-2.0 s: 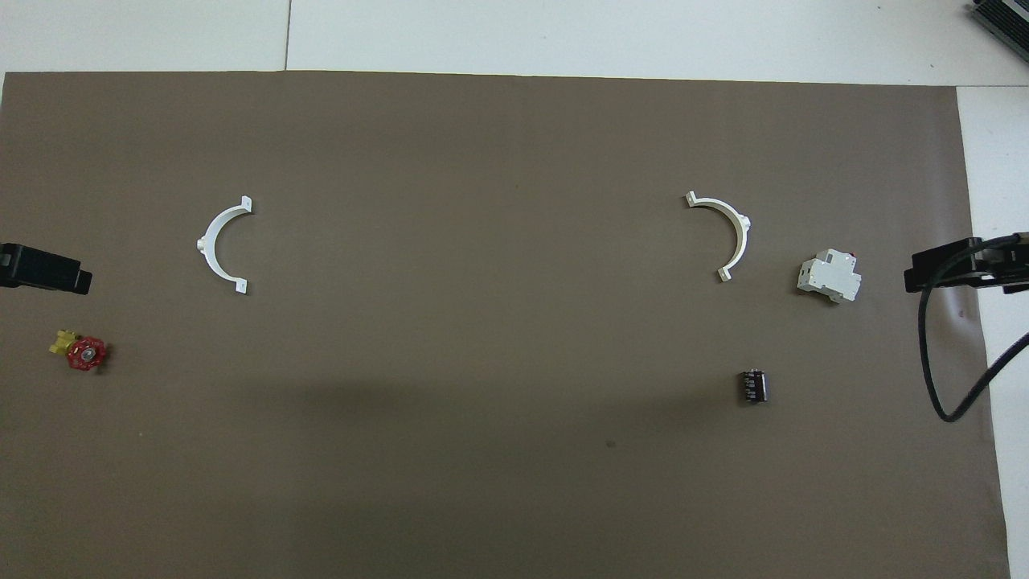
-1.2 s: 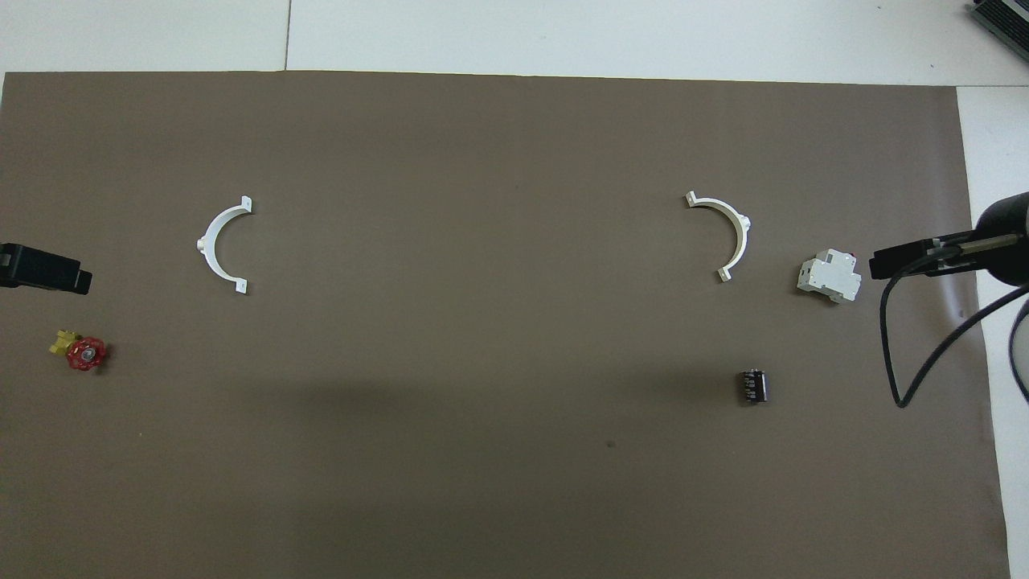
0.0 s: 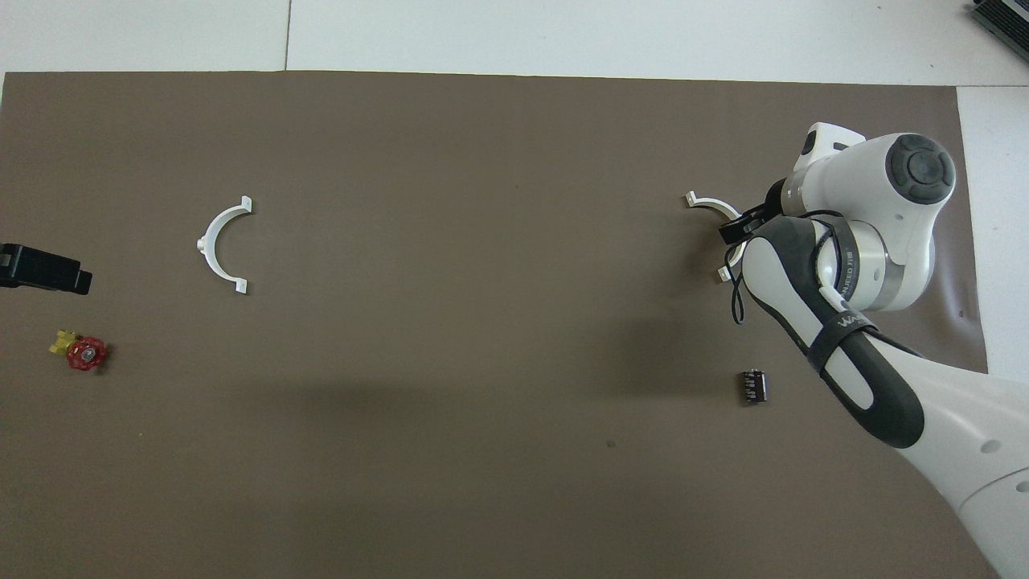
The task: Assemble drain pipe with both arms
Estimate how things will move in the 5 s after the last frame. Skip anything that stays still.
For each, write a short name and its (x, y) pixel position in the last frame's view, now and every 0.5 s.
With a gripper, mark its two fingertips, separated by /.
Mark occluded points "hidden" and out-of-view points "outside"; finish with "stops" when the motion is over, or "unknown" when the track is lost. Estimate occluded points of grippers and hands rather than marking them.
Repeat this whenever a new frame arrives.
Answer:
white half-ring pipe clamp: (720, 235) (720, 235) (720, 235) (718, 233) (578, 272) (510, 301) (501, 308) (500, 312) stops
robot's right gripper: (771, 205)/(728, 229) (755, 211)/(725, 229) (745, 214)/(735, 221) (709, 229)/(697, 233) (594, 267)/(581, 269) (534, 293)/(521, 294) (526, 297)/(514, 299) (522, 306)/(510, 308) (527, 305)/(505, 310) (572, 268)/(514, 272) (746, 218)/(676, 210)

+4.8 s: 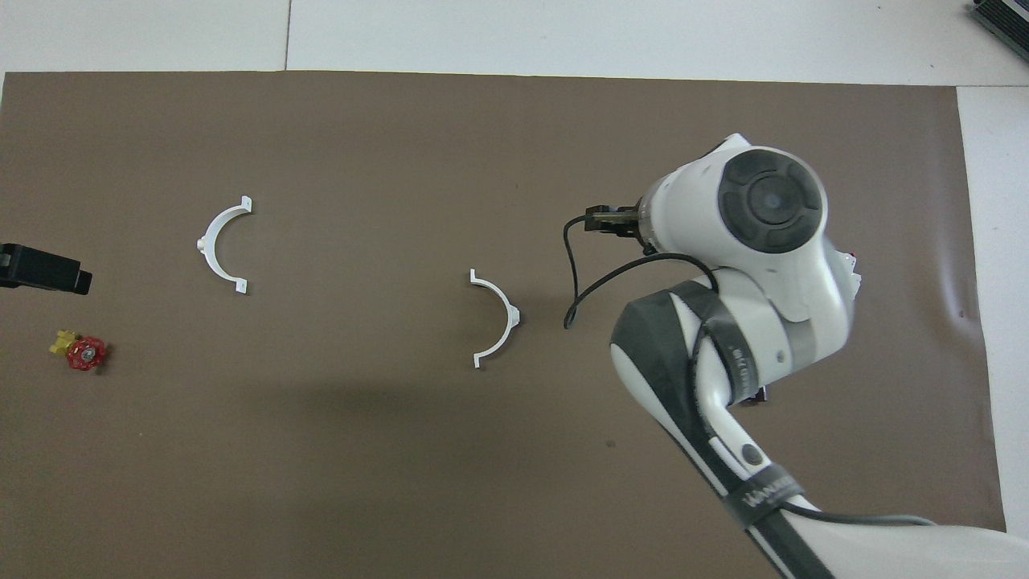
white half-ring pipe clamp: (225, 244) (225, 244) (225, 244) (225, 244) (225, 244) (225, 244) (225, 244) (225, 244) (225, 244) (230, 245) (262, 250)
robot's left gripper: (77, 282)/outside (77, 284)/outside (82, 297)/outside (144, 282)/(68, 274) (182, 263)/(118, 258) (210, 256)/(152, 251) (217, 238)/(167, 234) (215, 237)/(171, 234) (214, 239)/(178, 236) (212, 242)/(186, 240) (215, 237)/(203, 236)
robot's right gripper: (686, 226)/(619, 220) (870, 220)/(792, 214) (987, 255)/(898, 244) (1003, 281)/(911, 269) (987, 283)/(899, 270) stops

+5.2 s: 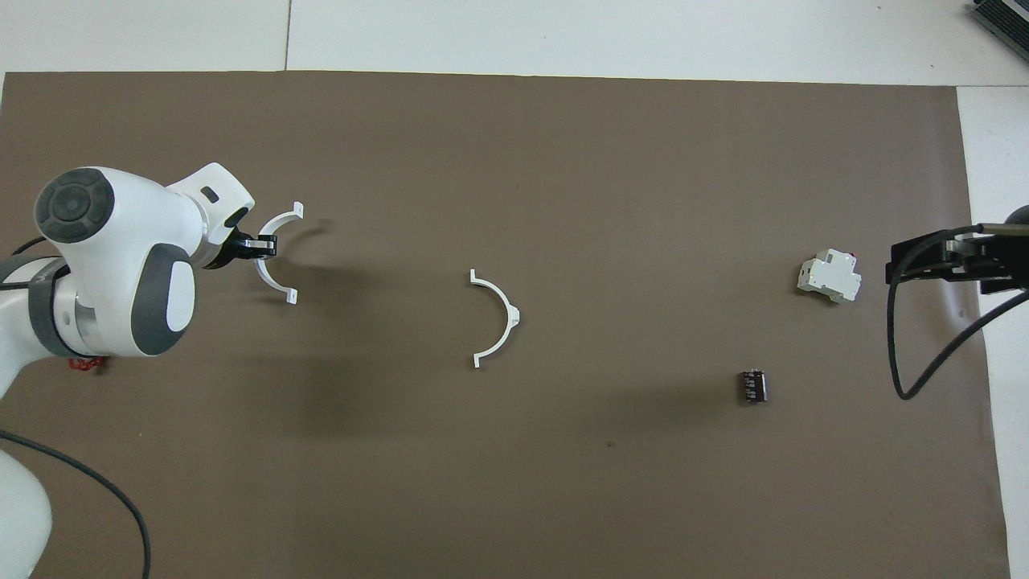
white half-ring pipe clamp: (278, 253) (342, 268) (410, 289) (440, 305) (448, 314) (450, 317) stops
robot's left gripper: (250, 245)/(237, 244) (337, 267)/(325, 269) (404, 296)/(392, 297) (429, 306)/(418, 306) (432, 313)/(420, 314) (433, 314)/(421, 315) stops

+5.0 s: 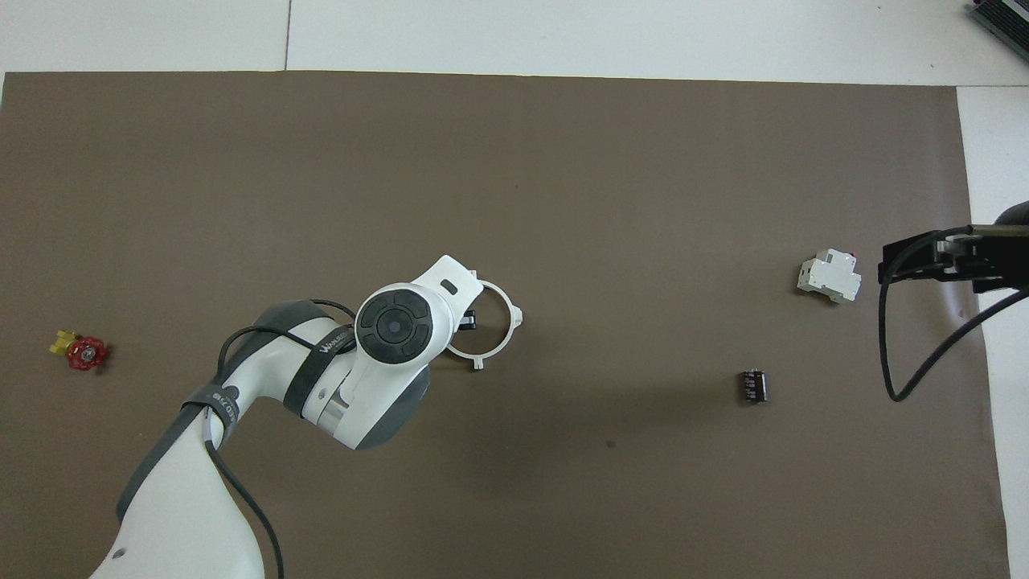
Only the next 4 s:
robot's left gripper: (439, 319)/(427, 320) (439, 319)/(427, 320) (458, 317)/(405, 321) (388, 298)/(325, 301) (256, 305)/(187, 298) (144, 281)/(64, 271) (64, 256)/outside (62, 268)/outside (63, 266)/outside

